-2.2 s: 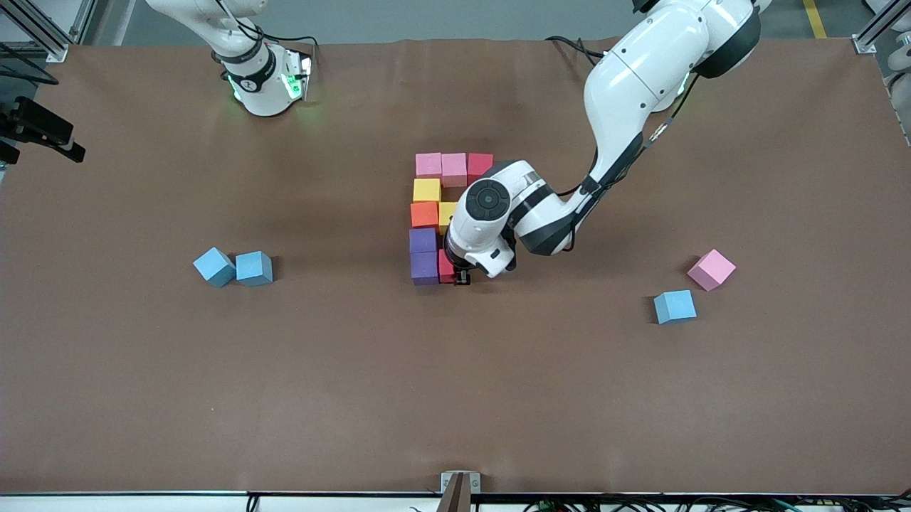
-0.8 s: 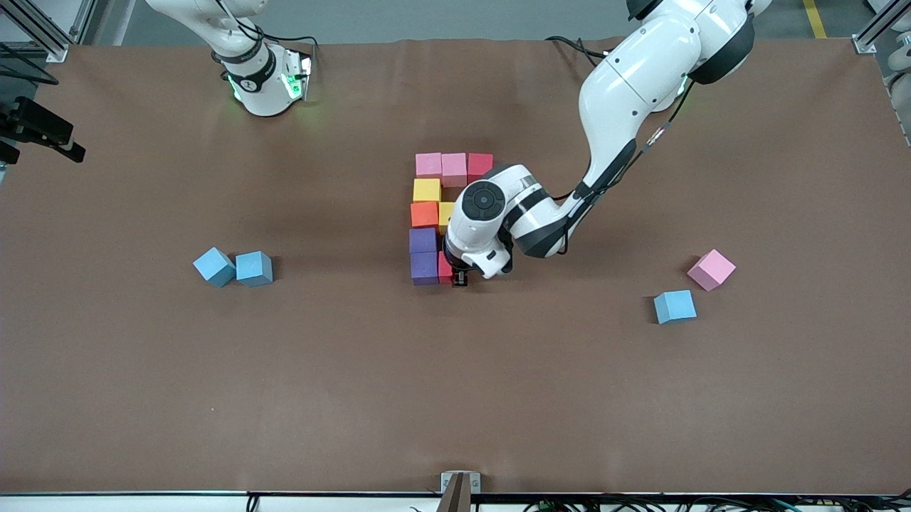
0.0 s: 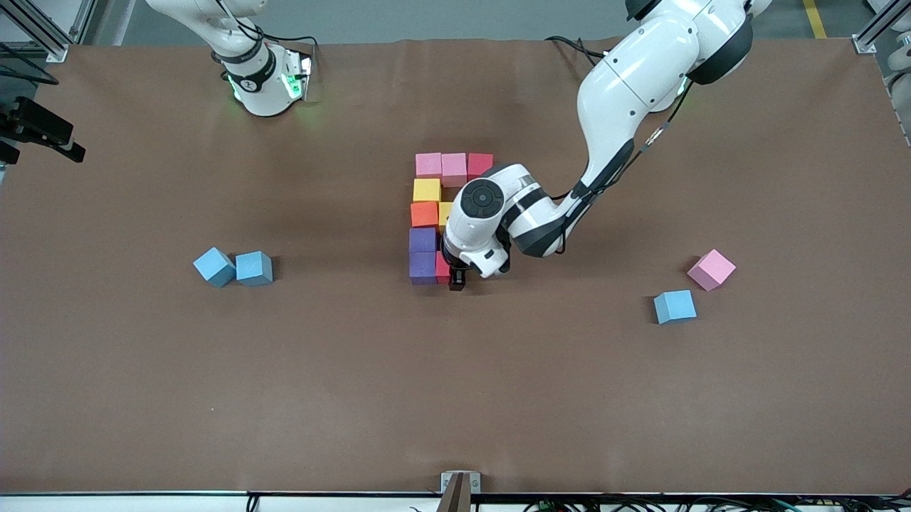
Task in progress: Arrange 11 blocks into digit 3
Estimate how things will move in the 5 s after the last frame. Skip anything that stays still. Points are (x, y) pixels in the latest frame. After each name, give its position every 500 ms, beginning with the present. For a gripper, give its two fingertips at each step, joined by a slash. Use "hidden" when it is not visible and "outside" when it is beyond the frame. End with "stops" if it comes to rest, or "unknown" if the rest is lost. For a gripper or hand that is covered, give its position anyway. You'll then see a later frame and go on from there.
robot's left gripper: (453, 282)/(453, 253) (453, 289)/(454, 254) (480, 292)/(481, 254) (550, 325)/(555, 283) (617, 351)/(630, 310) (654, 356)/(673, 319) (663, 353)/(691, 324) (673, 345)/(707, 325) (679, 321)/(715, 308) (676, 312)/(712, 304) (667, 310)/(704, 304)

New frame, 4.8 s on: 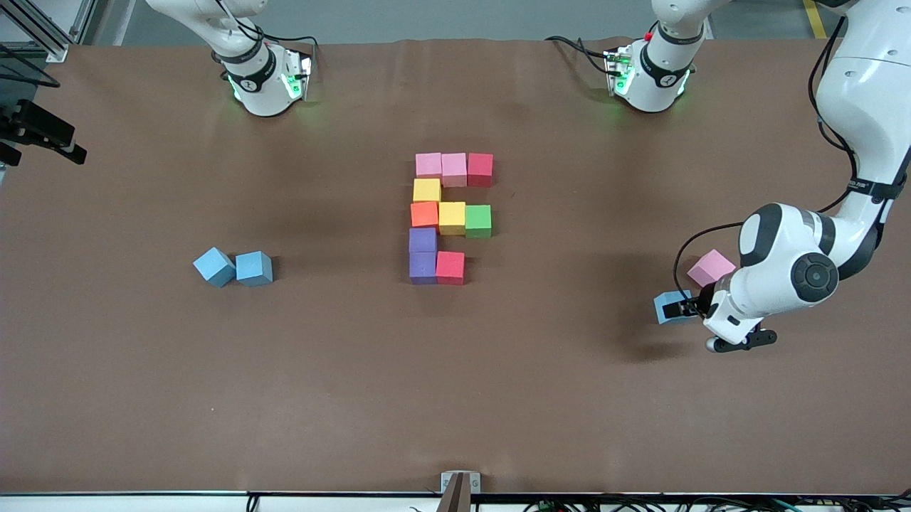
light blue block: (675, 306) (675, 306) (674, 306) (662, 309) (634, 309) (582, 298) (536, 280) (507, 263) (493, 262) (487, 266) (483, 263)
robot's left gripper: (669, 311)/(705, 304) (664, 311)/(699, 306) (664, 314)/(694, 310) (666, 314)/(688, 310) (629, 323)/(648, 314) (580, 313)/(594, 296) (536, 292)/(543, 272) (510, 274)/(511, 252) (504, 273)/(501, 252) (494, 276)/(491, 255) (490, 273)/(488, 253)

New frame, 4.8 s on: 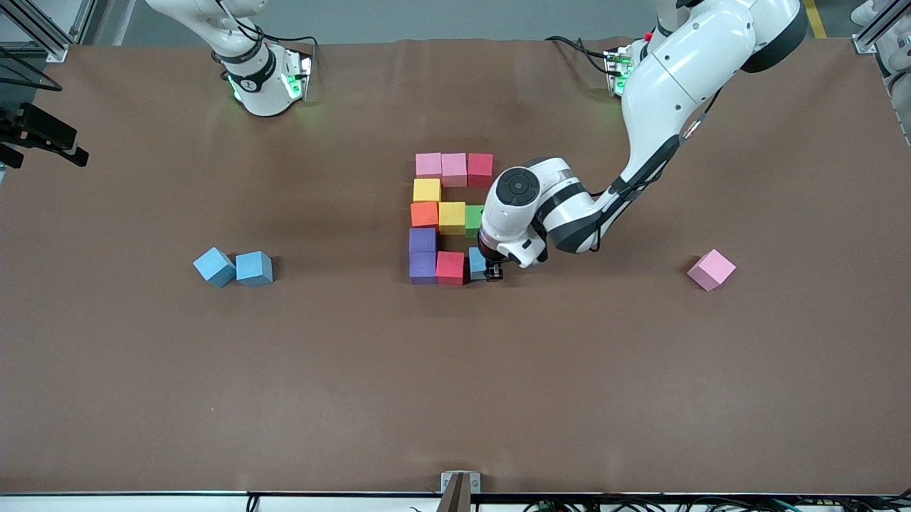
robot's left gripper: (489, 273)/(488, 253) (489, 273)/(488, 254) (488, 274)/(486, 254) (487, 275)/(485, 255) (486, 275)/(484, 256) (484, 275)/(482, 256) (482, 275)/(481, 256) (482, 275)/(481, 256) (481, 286)/(480, 259) (480, 295)/(479, 260) (490, 290)/(498, 250)

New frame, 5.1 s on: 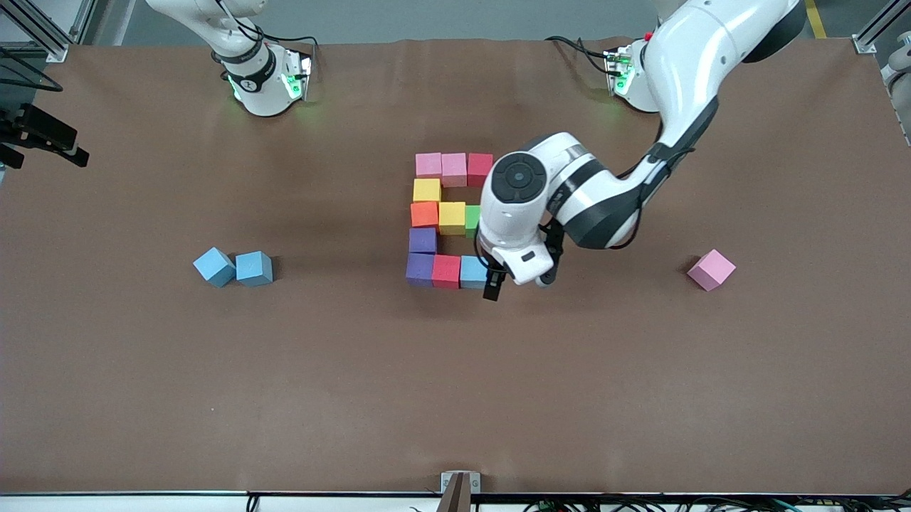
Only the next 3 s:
robot's left gripper: (493, 291)/(503, 251) (554, 302)/(577, 264) (680, 293)/(727, 265) (759, 241)/(819, 223) (782, 182)/(847, 172) (769, 147)/(830, 141) (763, 134)/(825, 130)

